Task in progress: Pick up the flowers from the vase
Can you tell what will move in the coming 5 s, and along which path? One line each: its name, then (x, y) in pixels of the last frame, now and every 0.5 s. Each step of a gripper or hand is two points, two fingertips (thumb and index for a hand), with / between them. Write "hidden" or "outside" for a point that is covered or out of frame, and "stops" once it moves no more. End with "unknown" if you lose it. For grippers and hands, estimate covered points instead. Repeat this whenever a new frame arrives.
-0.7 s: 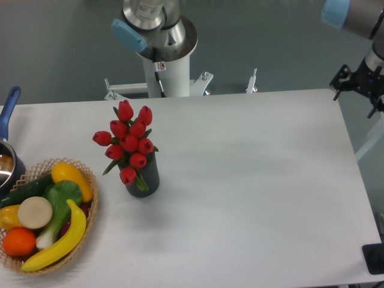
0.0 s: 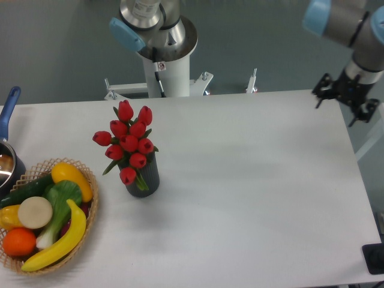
red tulip bouquet: (128, 146) (128, 146) (128, 146) (128, 146) (128, 146) (128, 146) (126, 145) (126, 149) (128, 153) (133, 152) (149, 143)
gripper: (354, 122)/(323, 105) (303, 124)/(272, 111) (262, 118)/(230, 105) (228, 132)/(197, 114) (185, 141)/(158, 118) (162, 146)/(136, 120) (148, 151)/(124, 124) (132, 143)/(132, 143) (137, 146)/(137, 146) (137, 143)/(137, 143) (139, 135)/(139, 135)

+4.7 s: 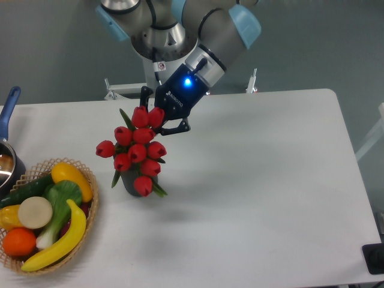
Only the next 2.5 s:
red tulip bouquet: (135, 151) (161, 136) (187, 122) (213, 108) (260, 126) (284, 147)
dark ribbed cylindrical vase: (136, 166) (136, 166) (136, 166) (136, 166) (136, 166) (136, 176)
human hand: outside outside outside outside (121, 186)/(169, 169) (123, 196)/(161, 177)
gripper: (138, 140)/(138, 140) (141, 131)/(141, 131) (160, 117)/(160, 117) (198, 106)/(198, 106) (247, 119)/(247, 119) (279, 131)/(278, 131)

